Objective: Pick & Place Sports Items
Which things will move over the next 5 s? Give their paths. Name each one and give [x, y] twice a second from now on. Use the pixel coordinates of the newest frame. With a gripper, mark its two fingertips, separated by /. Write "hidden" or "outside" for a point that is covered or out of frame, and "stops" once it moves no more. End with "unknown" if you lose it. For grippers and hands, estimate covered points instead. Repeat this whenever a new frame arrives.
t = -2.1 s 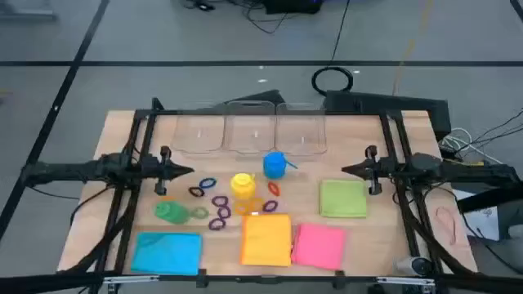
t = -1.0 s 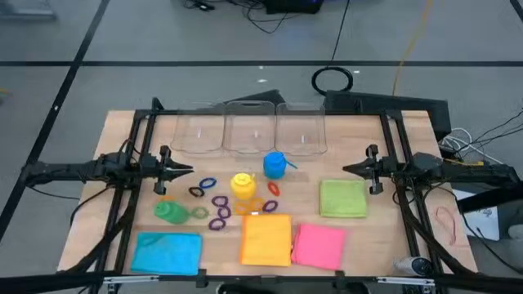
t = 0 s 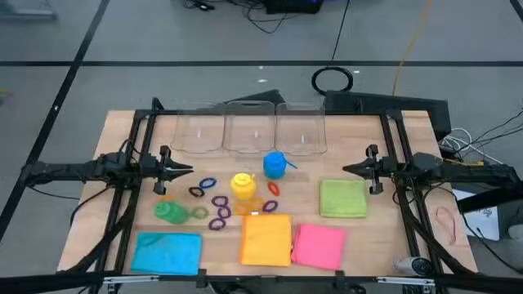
green bottle: [172, 212] [172, 212] [172, 212] [172, 212] [172, 212] [172, 212] [172, 212] [172, 212] [172, 212] [178, 210] [188, 201]
left gripper: [195, 171]/[193, 167] [184, 170]/[184, 166] [174, 169]/[176, 165] [182, 191]/[190, 174] [181, 207]/[195, 181] [179, 212]/[191, 189] [176, 217]/[188, 197] [174, 219]/[186, 201] [173, 218]/[182, 204] [173, 215]/[181, 204] [176, 206]/[181, 195]

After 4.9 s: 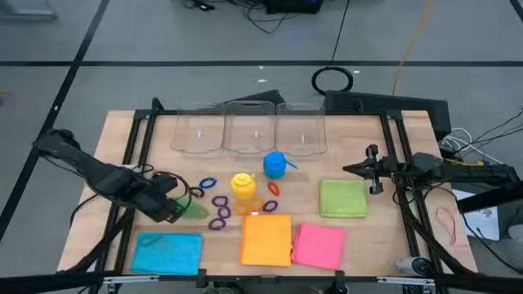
green bottle: [186, 208] [197, 173] [199, 130] [195, 108] [197, 109] [196, 111] [194, 111] stops
left gripper: [175, 213]/[181, 202] [181, 178]/[183, 166] [184, 136]/[182, 123] [190, 112]/[186, 100] [199, 106]/[188, 98] [200, 105]/[187, 99] [198, 104]/[185, 98] [197, 104]/[182, 98] [200, 103]/[178, 97] [195, 98]/[171, 90] [205, 95]/[186, 80]

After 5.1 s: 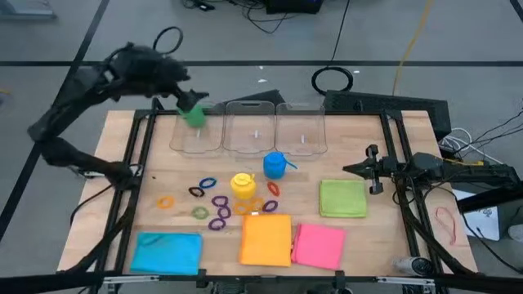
yellow bottle: [243, 186] [243, 186] [243, 186] [243, 186] [243, 186] [243, 186] [243, 186] [243, 186] [243, 186] [243, 185] [231, 171]
left gripper: [208, 95]/[190, 78] [228, 147]/[222, 122] [239, 165]/[236, 142] [248, 180]/[248, 158] [248, 184]/[249, 163] [246, 187]/[247, 166] [245, 188]/[247, 168] [245, 186]/[246, 171] [245, 185]/[246, 173] [245, 183]/[245, 172] [228, 171]/[229, 160]

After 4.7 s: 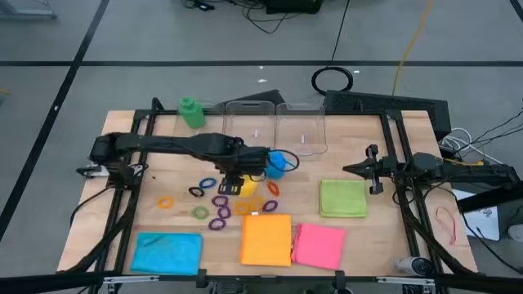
yellow bottle: [244, 184] [223, 162] [195, 123] [194, 118] [200, 118] [205, 116] [204, 118] [201, 124] [195, 131] [196, 134] [205, 131]
left gripper: [244, 182]/[245, 171] [217, 163]/[218, 152] [187, 127]/[186, 114] [187, 121]/[187, 109] [197, 120]/[195, 108] [205, 118]/[201, 106] [206, 118]/[201, 107] [203, 124]/[198, 113] [197, 131]/[193, 120] [192, 133]/[191, 121] [200, 128]/[199, 117]

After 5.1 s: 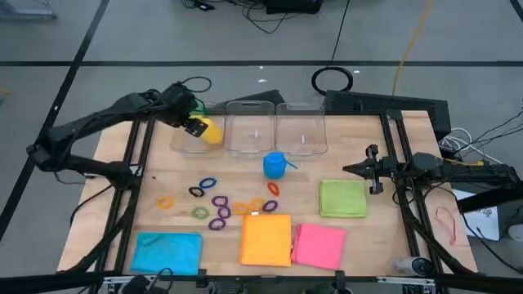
yellow bottle: [207, 130] [210, 125] [210, 129] [214, 128] [218, 129] stops
clear plastic container: [199, 128] [203, 128] [203, 128] [204, 128] [208, 128] stops
left gripper: [201, 127]/[200, 116] [203, 122]/[201, 111] [208, 125]/[205, 114] [212, 124]/[209, 114] [215, 127]/[212, 115] [216, 127]/[212, 115] [216, 127]/[213, 115] [217, 129]/[217, 112] [219, 129]/[222, 109] [227, 131]/[230, 110] [249, 141]/[244, 122]

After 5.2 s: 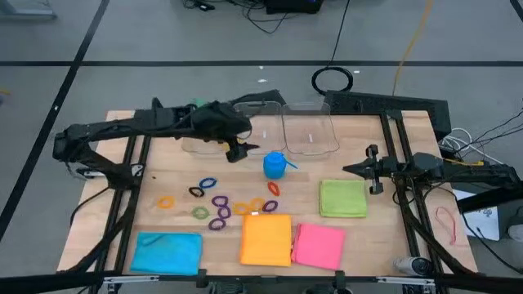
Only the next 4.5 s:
left gripper: [260, 147]/[251, 128] [274, 156]/[268, 139] [279, 161]/[278, 145] [279, 165]/[280, 148] stops

